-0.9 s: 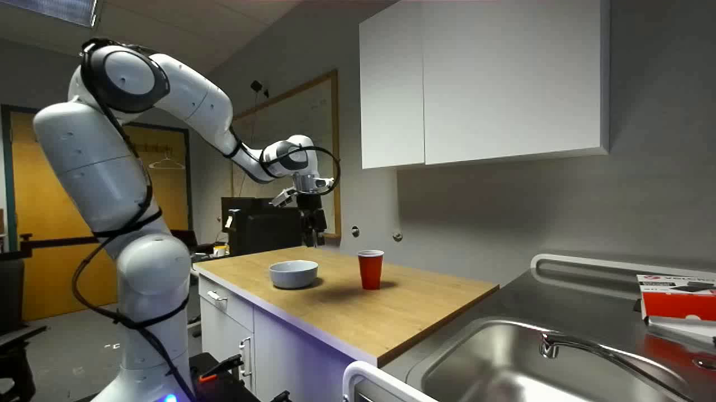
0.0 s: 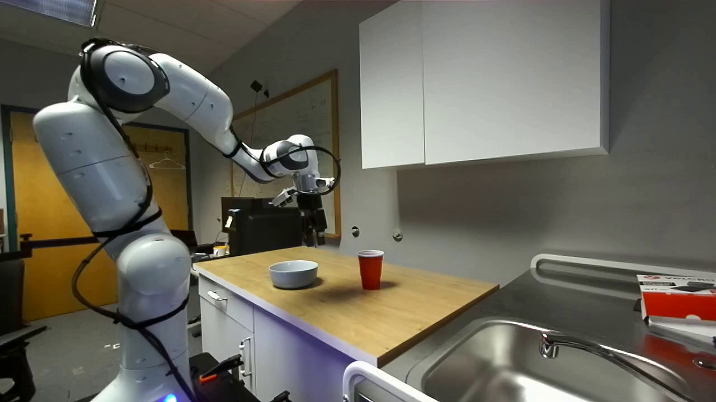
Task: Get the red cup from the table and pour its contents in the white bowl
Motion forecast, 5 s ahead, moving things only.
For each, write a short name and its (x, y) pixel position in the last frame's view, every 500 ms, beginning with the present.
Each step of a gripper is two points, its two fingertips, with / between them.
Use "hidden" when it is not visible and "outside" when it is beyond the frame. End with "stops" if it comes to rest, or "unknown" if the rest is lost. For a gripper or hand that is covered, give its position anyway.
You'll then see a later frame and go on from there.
red plastic cup: (370, 269) (370, 269) (370, 269) (370, 269) (371, 269) (379, 270) (375, 270) (360, 267) (344, 261) (323, 259) (317, 254)
gripper: (323, 244)/(312, 246) (343, 232)/(333, 234) (367, 234)/(356, 234) (381, 253)/(369, 250) (390, 259)/(379, 255) (390, 266)/(387, 264) (384, 262)/(383, 262) (369, 258)/(369, 258) (351, 249)/(351, 249) (329, 246)/(328, 247) (321, 244)/(321, 244)

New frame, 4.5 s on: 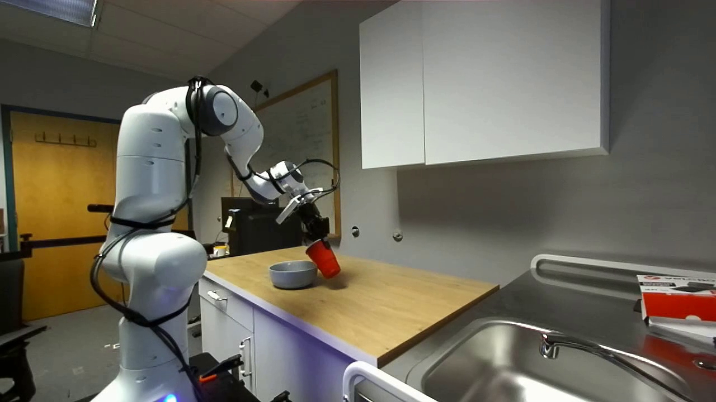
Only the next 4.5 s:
red plastic cup: (323, 259) (318, 254) (312, 250) (307, 246) (309, 248) (307, 244) (307, 239) (309, 234) (310, 229) (311, 227)
gripper: (330, 247)/(329, 247) (322, 244)/(321, 244) (312, 239)/(312, 240) (306, 232)/(306, 233) (308, 234)/(308, 235) (304, 231)/(304, 231) (302, 227)/(302, 227) (303, 222)/(303, 222) (304, 217)/(304, 218) (304, 214)/(304, 215)

